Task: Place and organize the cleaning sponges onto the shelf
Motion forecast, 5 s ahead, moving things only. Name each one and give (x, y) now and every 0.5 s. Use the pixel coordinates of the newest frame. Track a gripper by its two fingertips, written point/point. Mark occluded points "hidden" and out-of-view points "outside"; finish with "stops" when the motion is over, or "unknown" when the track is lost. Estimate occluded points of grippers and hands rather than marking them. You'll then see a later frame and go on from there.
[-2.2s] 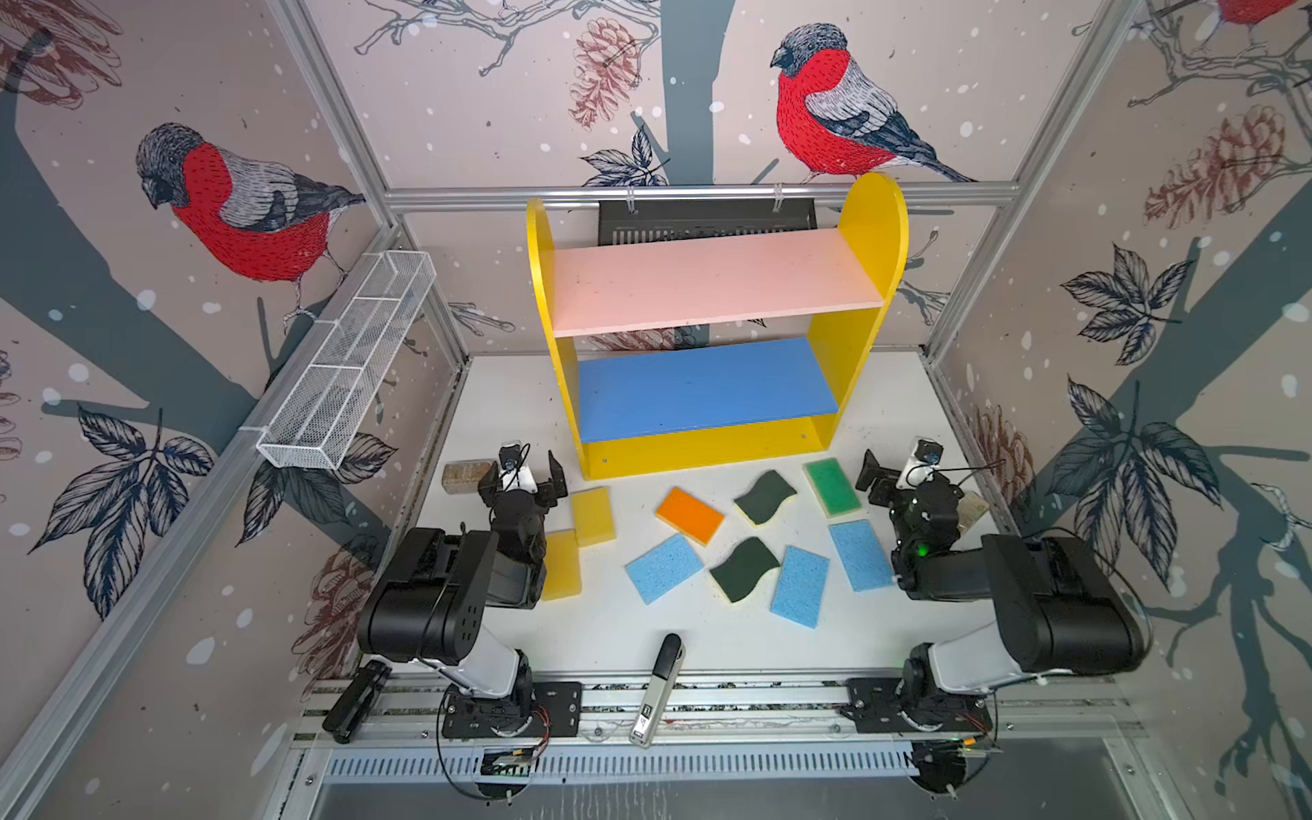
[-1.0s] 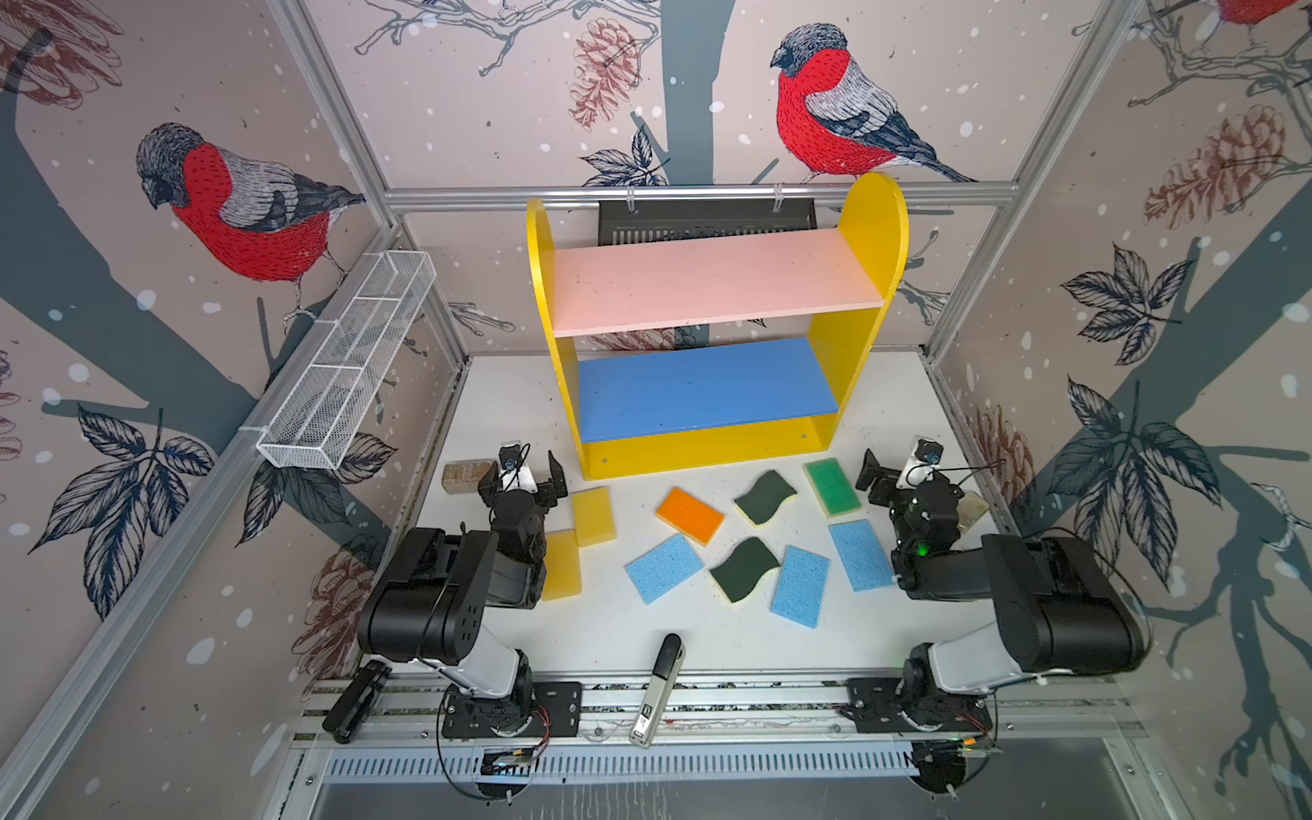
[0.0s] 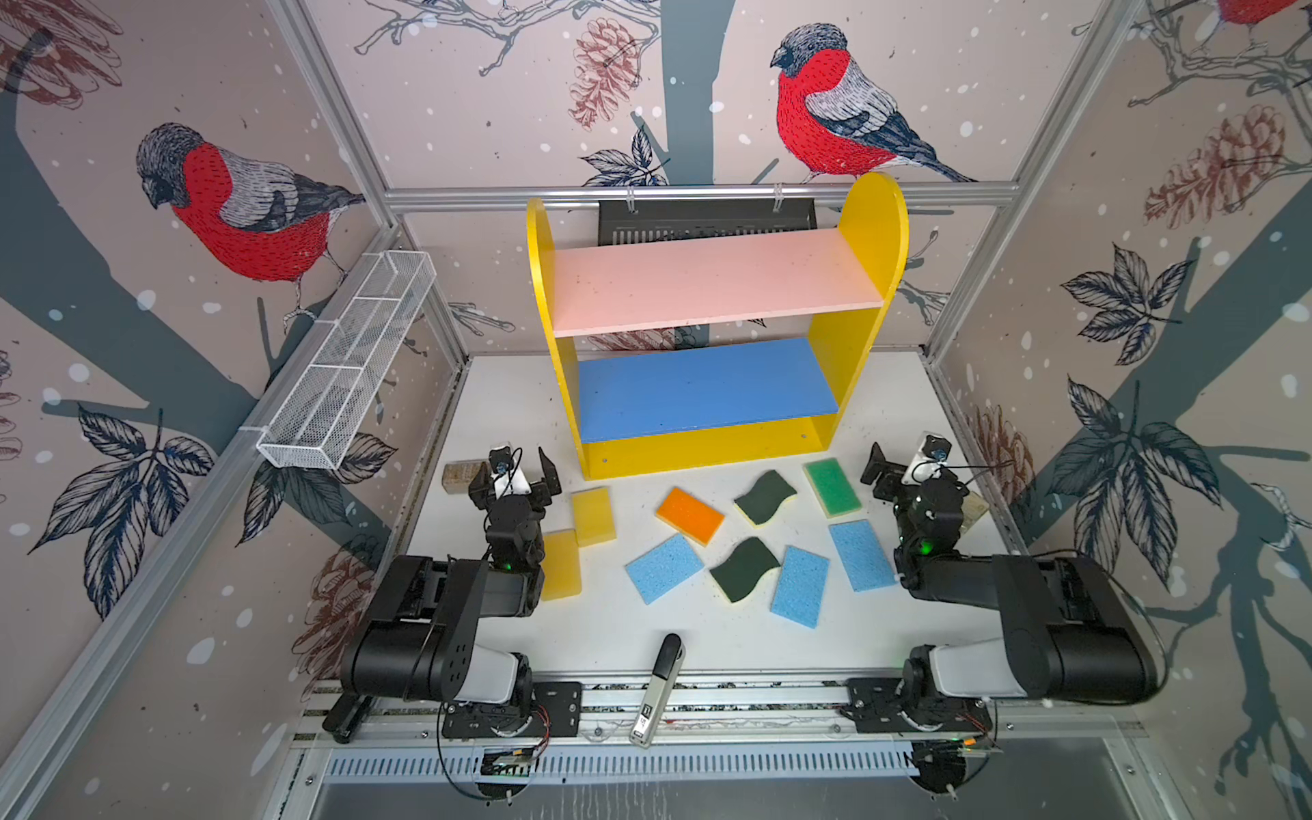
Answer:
robot's left gripper: (487, 463)/(539, 451) (490, 452)/(542, 433) (504, 491)/(554, 468) (514, 546)/(562, 520) (529, 575)/(576, 547) (535, 593)/(581, 564) (544, 596)/(591, 571) (546, 593)/(596, 568) stops
robot's right gripper: (875, 446)/(926, 457) (896, 437)/(947, 459) (902, 429)/(950, 459) (897, 437)/(944, 468) (892, 443)/(939, 473) (888, 444)/(936, 471) (883, 450)/(930, 477) (877, 455)/(923, 483) stops

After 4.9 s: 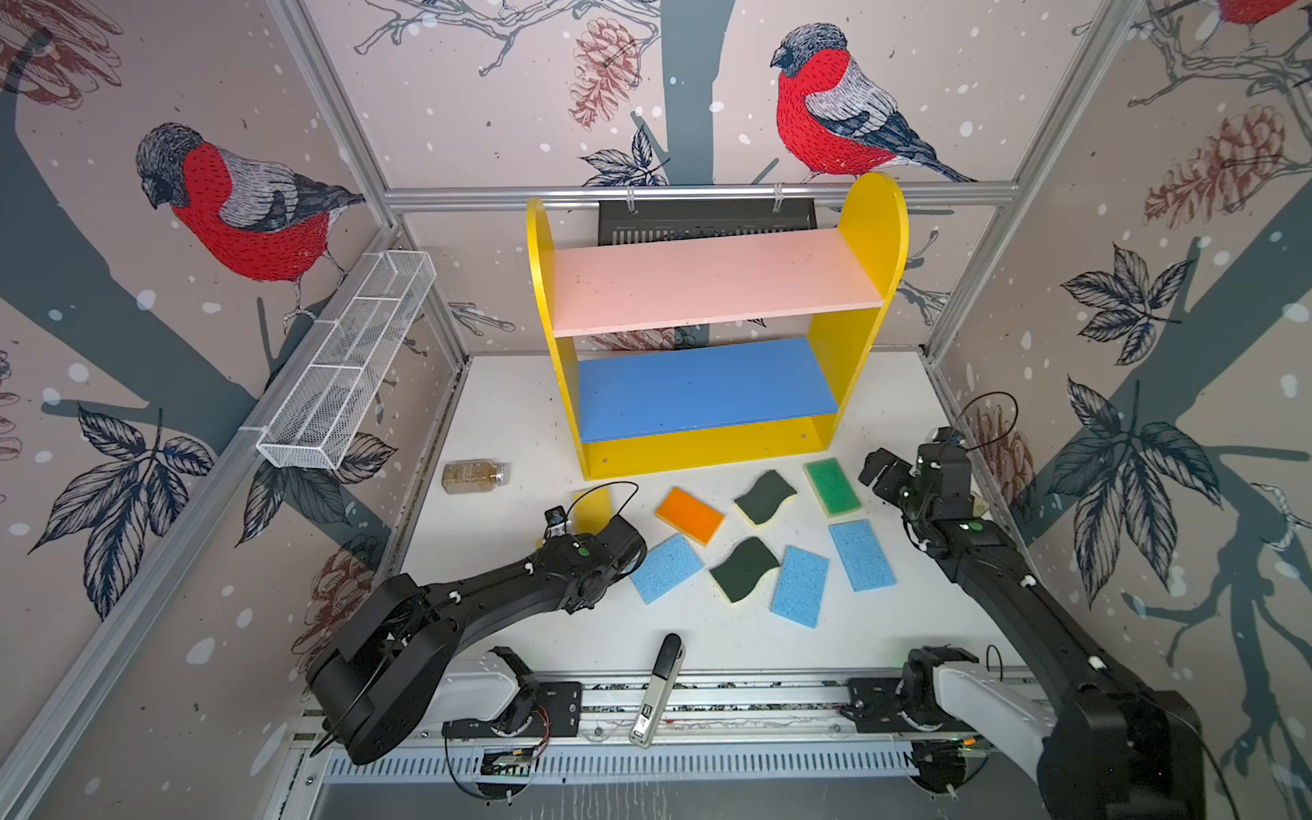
yellow sponge: (558, 564) (558, 564) (564, 559) hidden hidden hidden (627, 405) (646, 334) (642, 284) (632, 260) (625, 258)
robot's left gripper: (547, 584)/(593, 564) (547, 587)/(589, 567) (551, 583)/(585, 568) (553, 580)/(585, 565) (561, 551)/(594, 537) (580, 505)/(616, 499) (602, 440)/(639, 441) (621, 367)/(661, 373) (606, 317)/(647, 320) (605, 292)/(645, 292) (598, 289)/(637, 287)
robot's right gripper: (870, 457)/(915, 483) (864, 457)/(910, 482) (844, 462)/(890, 482) (835, 466)/(882, 483) (830, 457)/(878, 469) (823, 455)/(871, 464) stops

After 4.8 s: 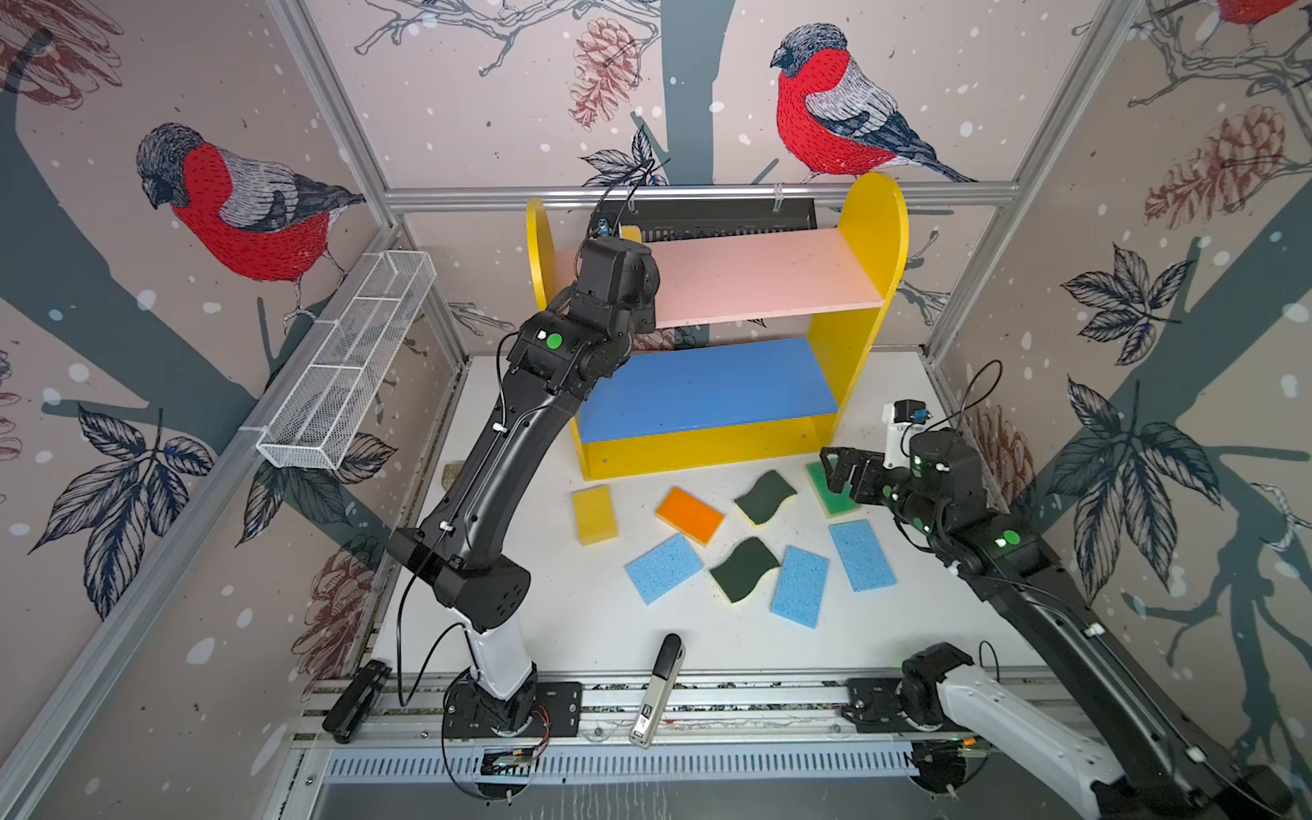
robot's left gripper: (598, 290)/(638, 288) (599, 289)/(638, 287) (604, 291)/(644, 288) (606, 290)/(652, 287) (606, 289)/(655, 284) (597, 285)/(648, 279) (583, 296)/(635, 290) (563, 339)/(616, 336) (572, 413)/(621, 414) (566, 476)/(611, 476) (573, 505)/(615, 503)
robot's right gripper: (823, 451)/(873, 458) (822, 452)/(872, 458) (821, 452)/(871, 459) (820, 452)/(870, 459) (821, 452)/(871, 459) (822, 453)/(872, 461) (820, 455)/(870, 462) (807, 469)/(855, 477) (804, 487)/(854, 496) (818, 488)/(870, 500) (830, 484)/(880, 498)

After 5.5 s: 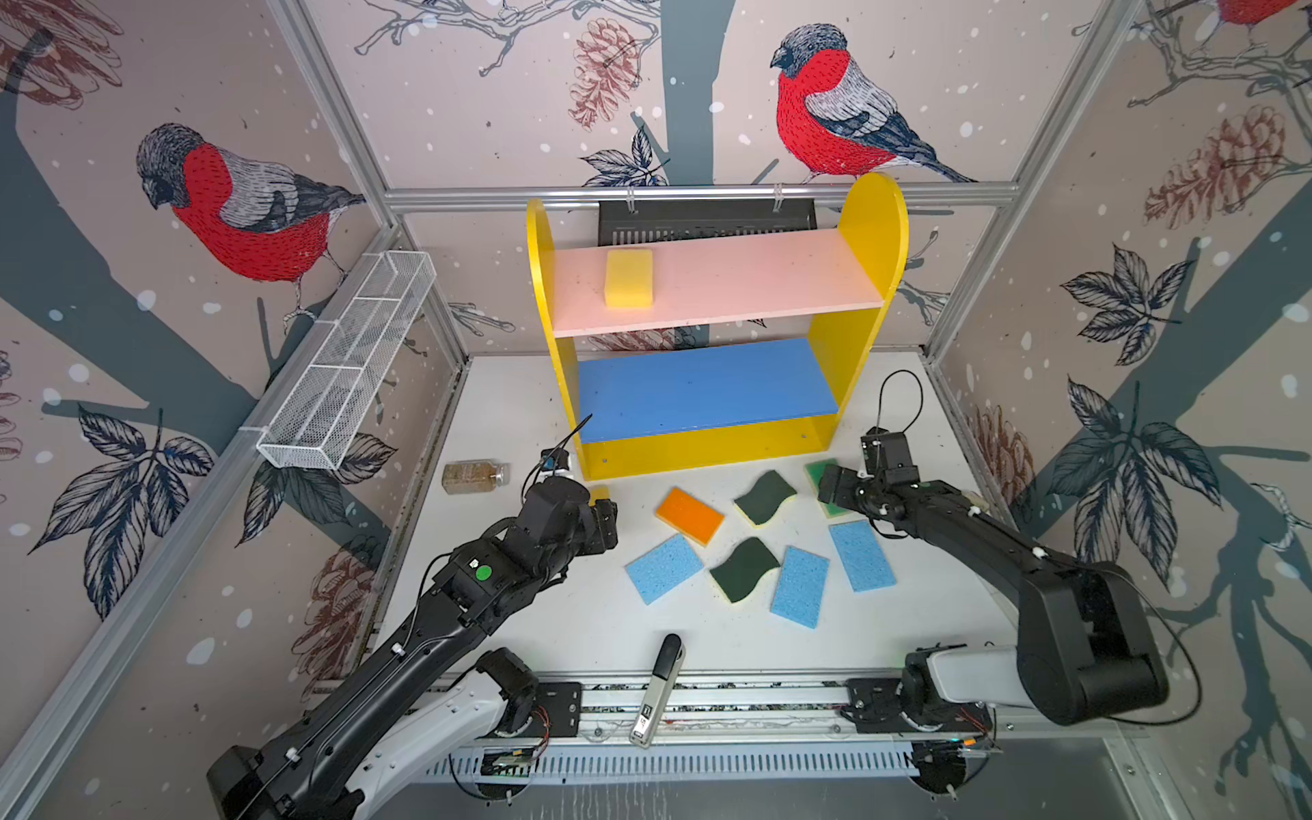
bright green sponge: (832, 486) (832, 486) (830, 482) (830, 481) (830, 480) (830, 479) (830, 478) (830, 478) (822, 463) (810, 442) (797, 416)
robot's right gripper: (821, 483)/(869, 497) (816, 487)/(862, 501) (798, 494)/(844, 503) (804, 494)/(851, 503) (803, 492)/(848, 500) (804, 493)/(844, 500) (806, 492)/(838, 497) (811, 496)/(841, 500) (805, 482)/(836, 485) (796, 465)/(829, 465) (784, 446)/(818, 443)

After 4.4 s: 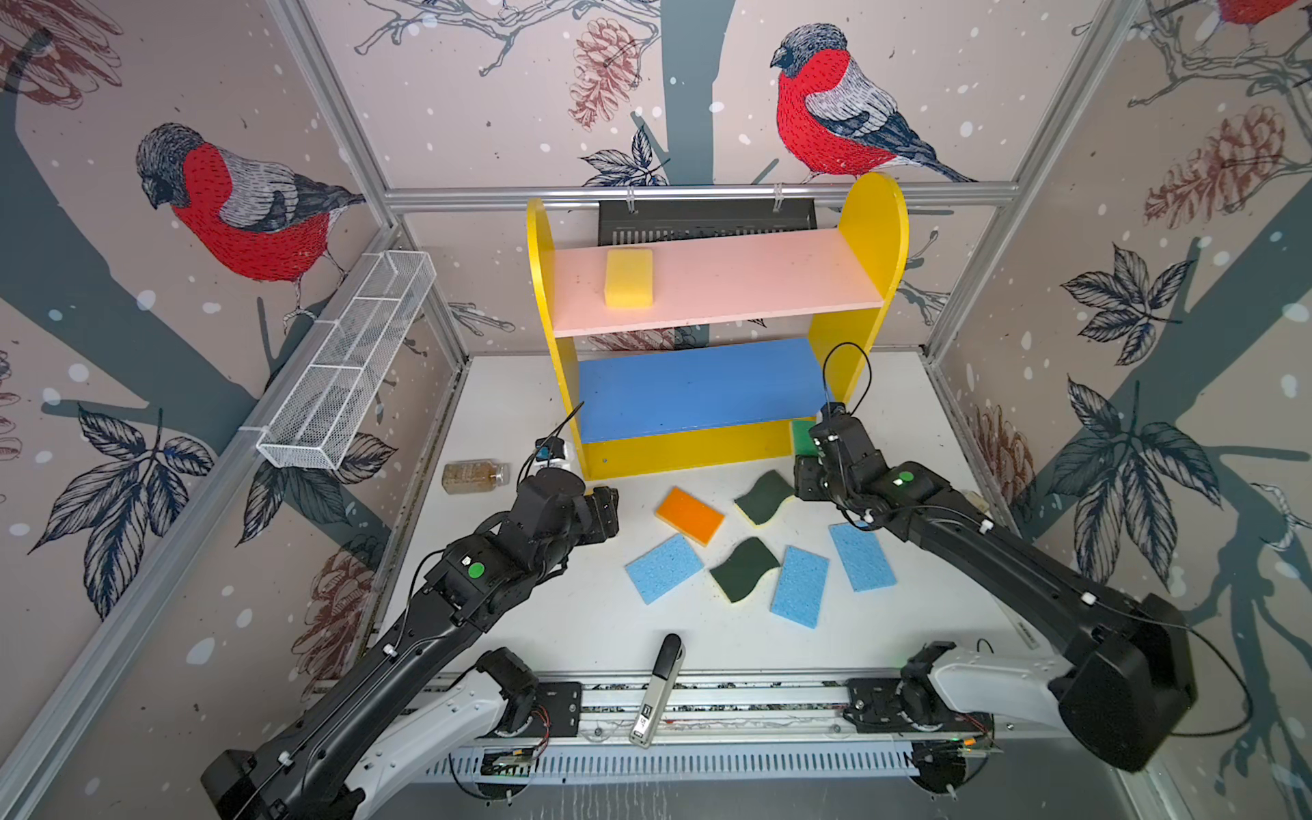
bright green sponge: (812, 447) (802, 422) (776, 390) (750, 359) (744, 305) (729, 270) (720, 258) (714, 252) (714, 254) (709, 269) (710, 269)
robot's left gripper: (575, 500)/(616, 494) (576, 493)/(616, 486) (574, 486)/(615, 480) (566, 483)/(608, 477) (565, 477)/(607, 471) stops
robot's right gripper: (796, 469)/(829, 470) (787, 452)/(821, 450) (764, 424)/(798, 417) (736, 395)/(772, 383) (725, 342)/(763, 331) (714, 304)/(752, 296) (699, 285)/(739, 279) (697, 280)/(736, 276) stops

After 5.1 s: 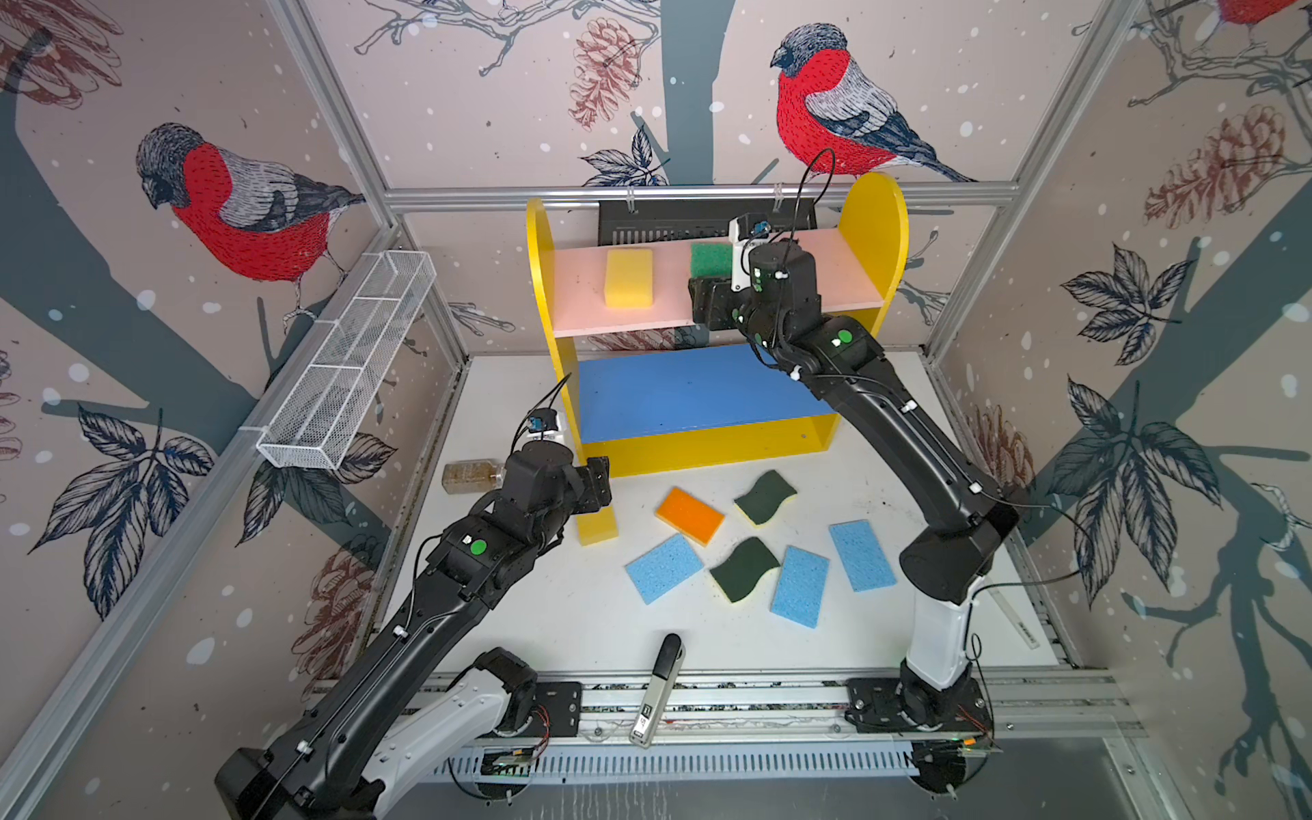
robot's left gripper: (564, 466)/(606, 461) (563, 470)/(605, 465) (561, 493)/(603, 486) (560, 525)/(603, 516) (565, 545)/(612, 535) (570, 544)/(620, 533) (575, 544)/(623, 533) (574, 545)/(619, 535) (577, 541)/(620, 531) stops
robot's right gripper: (689, 282)/(733, 280) (705, 285)/(752, 284) (720, 300)/(773, 294) (743, 352)/(800, 342) (770, 406)/(825, 401) (787, 433)/(839, 433) (798, 434)/(848, 436) (801, 436)/(851, 440) (806, 437)/(855, 441) stops

